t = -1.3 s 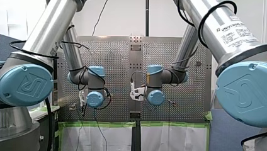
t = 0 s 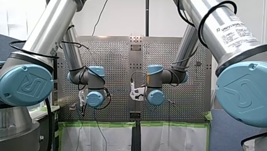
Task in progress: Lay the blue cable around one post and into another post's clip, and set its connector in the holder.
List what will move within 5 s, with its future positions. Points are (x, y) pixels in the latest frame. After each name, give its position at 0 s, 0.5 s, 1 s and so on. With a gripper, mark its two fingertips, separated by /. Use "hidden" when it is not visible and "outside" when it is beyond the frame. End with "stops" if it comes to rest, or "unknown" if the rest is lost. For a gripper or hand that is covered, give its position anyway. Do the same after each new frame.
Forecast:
blue cable: (103, 109) (103, 109) (99, 111) (98, 113) (97, 109) (97, 105) (94, 100) (91, 96) (88, 91) (84, 86) (82, 83)
left gripper: (100, 95)/(102, 95) (100, 95)/(102, 95) (98, 96)/(100, 96) (98, 95)/(100, 95) (98, 89)/(100, 89) (98, 84)/(100, 84) (97, 75)/(99, 75) (96, 66)/(97, 66) (95, 57)/(96, 57) (91, 51)/(93, 51) (88, 45)/(89, 45)
right gripper: (152, 93)/(152, 95) (152, 93)/(152, 95) (145, 98)/(145, 100) (141, 103)/(141, 105) (142, 92)/(142, 94) (143, 82)/(143, 84) (141, 71)/(141, 73) (140, 61)/(140, 63) (138, 50)/(138, 52) (137, 45)/(137, 47) (135, 44)/(135, 46)

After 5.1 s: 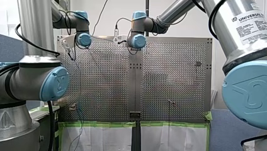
blue cable: (82, 83) (80, 82) (77, 82) (76, 82) (76, 82) (77, 82) (79, 83) (80, 83) (82, 83) (86, 82) (91, 81)
left gripper: (87, 44)/(89, 44) (85, 44)/(86, 44) (80, 46)/(82, 46) (78, 47)/(80, 47) (77, 50)/(79, 50) (78, 54)/(79, 54) (78, 56)/(80, 56) (79, 58)/(81, 58) stops
right gripper: (135, 44)/(135, 46) (133, 45)/(133, 47) (133, 46)/(133, 48) (131, 47)/(131, 49) (131, 48)/(131, 50) (134, 50)/(134, 52) (137, 54)/(137, 56) (142, 61)/(142, 63) (146, 67)/(146, 69) (154, 74)/(154, 76) (164, 80)/(164, 82)

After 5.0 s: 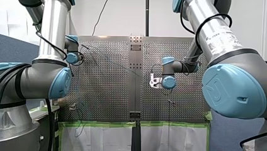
blue cable: (91, 81) (96, 79) (100, 78) (103, 78) (107, 78) (110, 78) (109, 81) (109, 85) (108, 86) stops
right gripper: (164, 80)/(164, 82) (176, 87)/(176, 88) (181, 92)/(181, 94) (185, 97)/(185, 99) (191, 103)/(191, 105) (199, 106)/(199, 108) (199, 113)/(199, 114) (199, 119)/(199, 121) (199, 121)/(199, 123) (198, 119)/(198, 120) (197, 117)/(197, 118)

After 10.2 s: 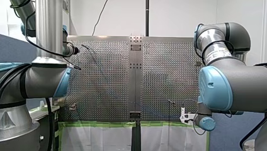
left gripper: (79, 51)/(80, 52) (76, 44)/(77, 45) (78, 34)/(80, 35) (81, 40)/(82, 39) (82, 39)/(83, 38) (83, 40)/(84, 39) (83, 41)/(84, 40) (82, 41)/(83, 40) (81, 43)/(83, 42) (80, 44)/(81, 43) (78, 45)/(80, 45)

